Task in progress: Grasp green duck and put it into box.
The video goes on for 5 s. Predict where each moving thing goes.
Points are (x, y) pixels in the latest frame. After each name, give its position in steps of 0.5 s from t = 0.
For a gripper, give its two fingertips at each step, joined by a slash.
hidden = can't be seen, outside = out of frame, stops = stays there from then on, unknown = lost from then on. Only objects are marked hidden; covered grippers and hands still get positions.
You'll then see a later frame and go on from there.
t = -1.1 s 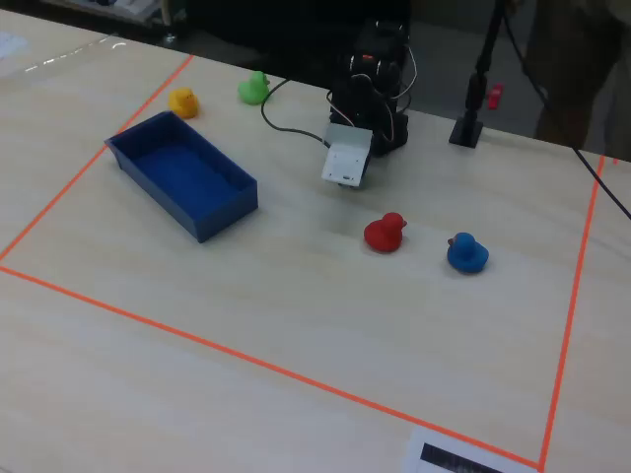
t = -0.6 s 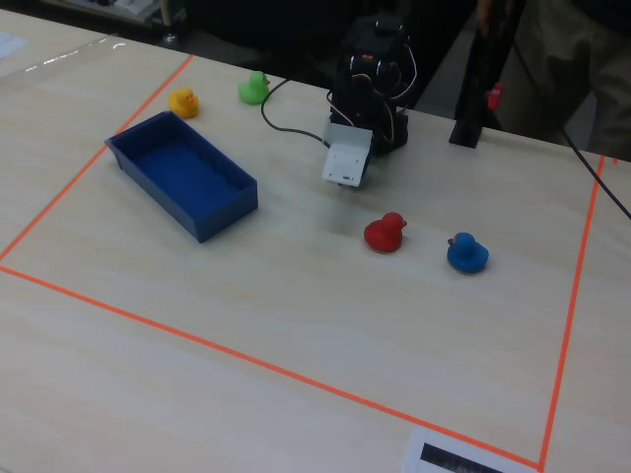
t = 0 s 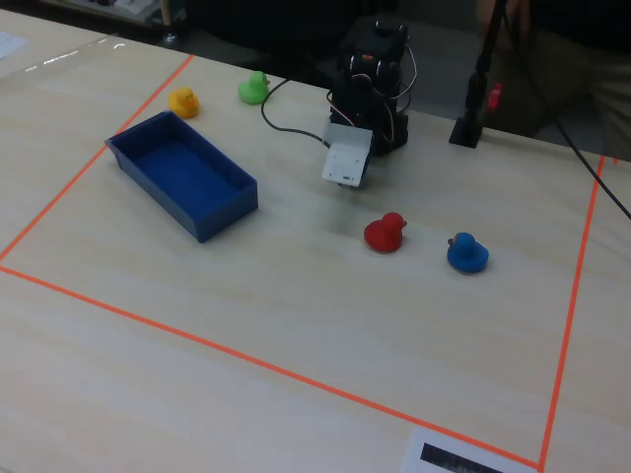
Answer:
gripper: (345, 187)/(348, 188) (345, 187)/(348, 188) (345, 187)/(348, 188) (345, 188)/(351, 189) (308, 184)/(312, 186) (162, 71)/(160, 78) (237, 8)/(220, 19) (264, 35)/(247, 54) (267, 63)/(253, 84) (267, 80)/(255, 101) (262, 85)/(252, 106)

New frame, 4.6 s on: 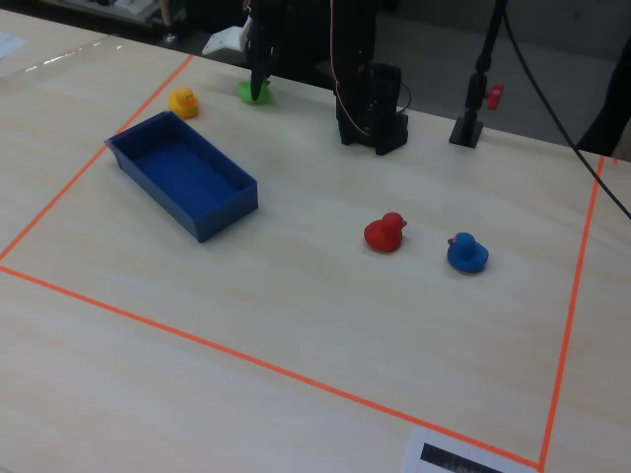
green rubber duck: (253, 90) (252, 87) (250, 85) (218, 77) (179, 95) (173, 143) (181, 159) stops
gripper: (267, 82)/(256, 103) (262, 86)/(253, 104) (260, 86)/(259, 89) (237, 76)/(236, 78) (162, 98)/(162, 100) (183, 146)/(183, 148) (180, 141)/(179, 158) (193, 120)/(194, 121) (322, 176)/(322, 176) (343, 192)/(343, 192) (346, 188)/(346, 188)

